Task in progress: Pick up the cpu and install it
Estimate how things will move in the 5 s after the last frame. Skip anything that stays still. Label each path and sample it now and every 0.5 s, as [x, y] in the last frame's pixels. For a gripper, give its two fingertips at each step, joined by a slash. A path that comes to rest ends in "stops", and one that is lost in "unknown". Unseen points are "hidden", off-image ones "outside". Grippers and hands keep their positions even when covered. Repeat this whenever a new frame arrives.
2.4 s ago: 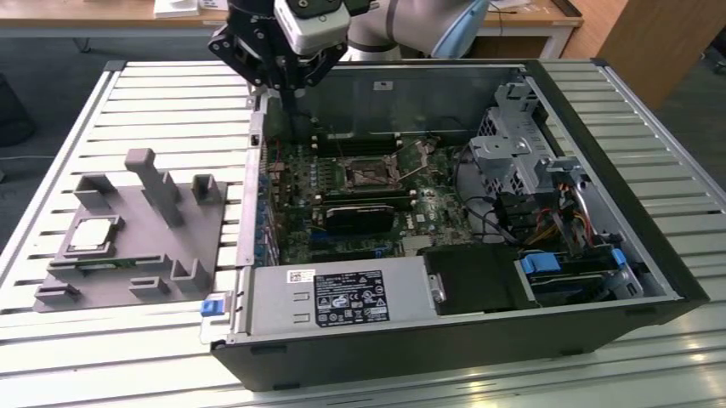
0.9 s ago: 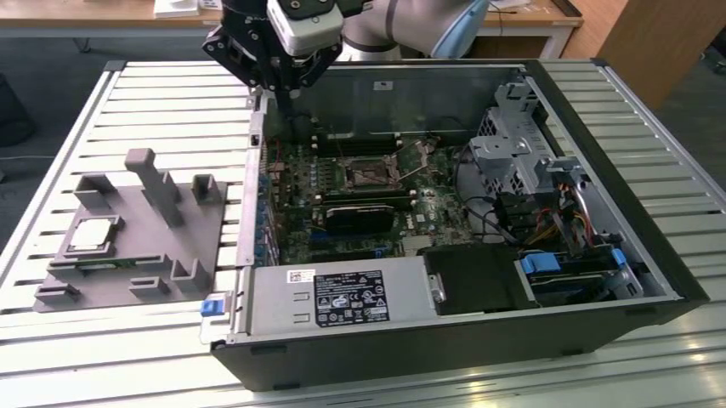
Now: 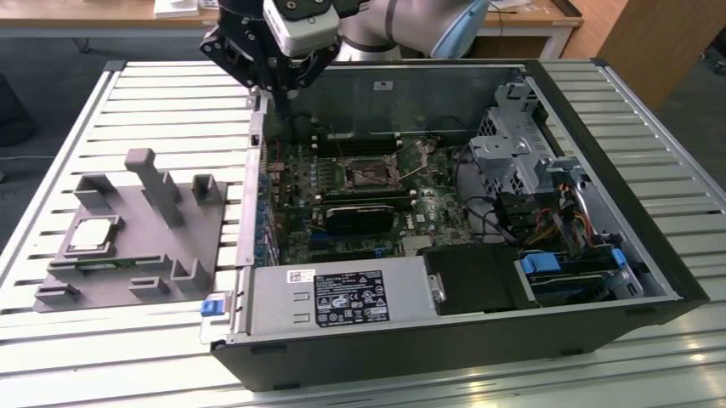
gripper: [287, 129]/[286, 129] [286, 130]/[285, 130] [285, 130]/[284, 130] [283, 130]/[283, 130] [283, 131]/[282, 131] [282, 131]/[281, 131] [280, 131]/[279, 131] [277, 132]/[276, 132] [273, 132]/[272, 132] [269, 133]/[269, 133] [266, 133]/[265, 133]

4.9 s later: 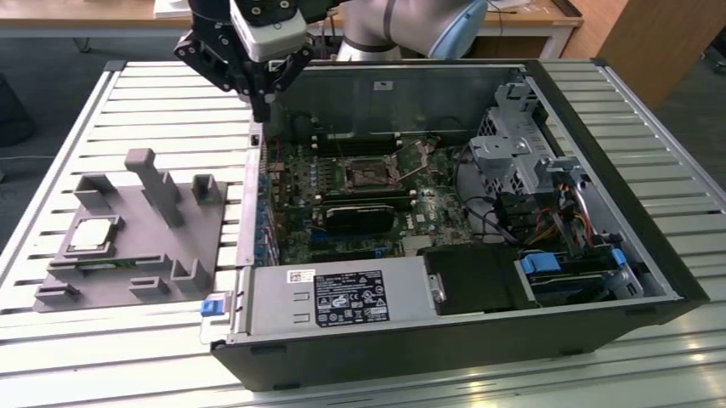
gripper: [267, 133]/[266, 133] [263, 133]/[263, 133] [260, 134]/[260, 134] [257, 134]/[256, 134] [254, 135]/[253, 135] [250, 135]/[250, 135] [247, 136]/[247, 136] [244, 136]/[243, 136] [241, 136]/[240, 136] [238, 137]/[237, 137] [235, 137]/[234, 137]

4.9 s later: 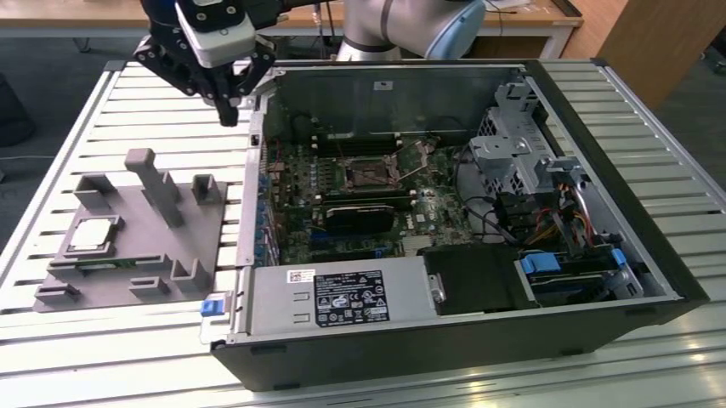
gripper: [235, 137]/[235, 137] [231, 138]/[231, 138] [228, 138]/[227, 138] [224, 139]/[223, 139] [220, 139]/[219, 139] [216, 140]/[215, 140] [211, 140]/[211, 140] [207, 141]/[206, 141] [202, 141]/[202, 141] [199, 142]/[198, 142] [195, 142]/[194, 142]

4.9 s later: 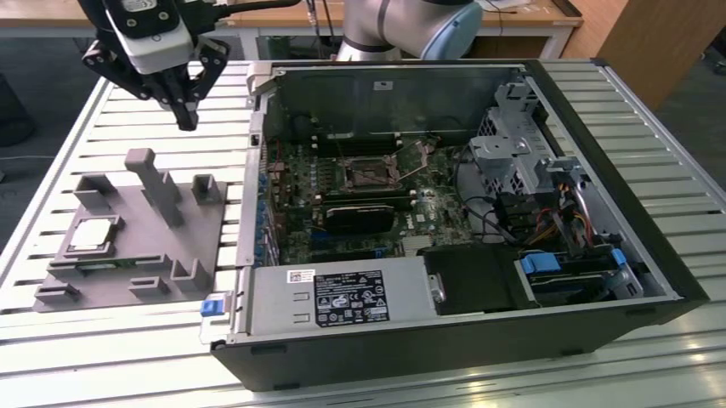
gripper: [196, 142]/[195, 142] [191, 142]/[191, 142] [187, 143]/[187, 143] [177, 144]/[177, 144] [159, 145]/[158, 145] [142, 146]/[142, 146] [135, 147]/[135, 147] [130, 148]/[130, 148] [125, 149]/[124, 149] [120, 149]/[119, 149] [114, 150]/[114, 150]

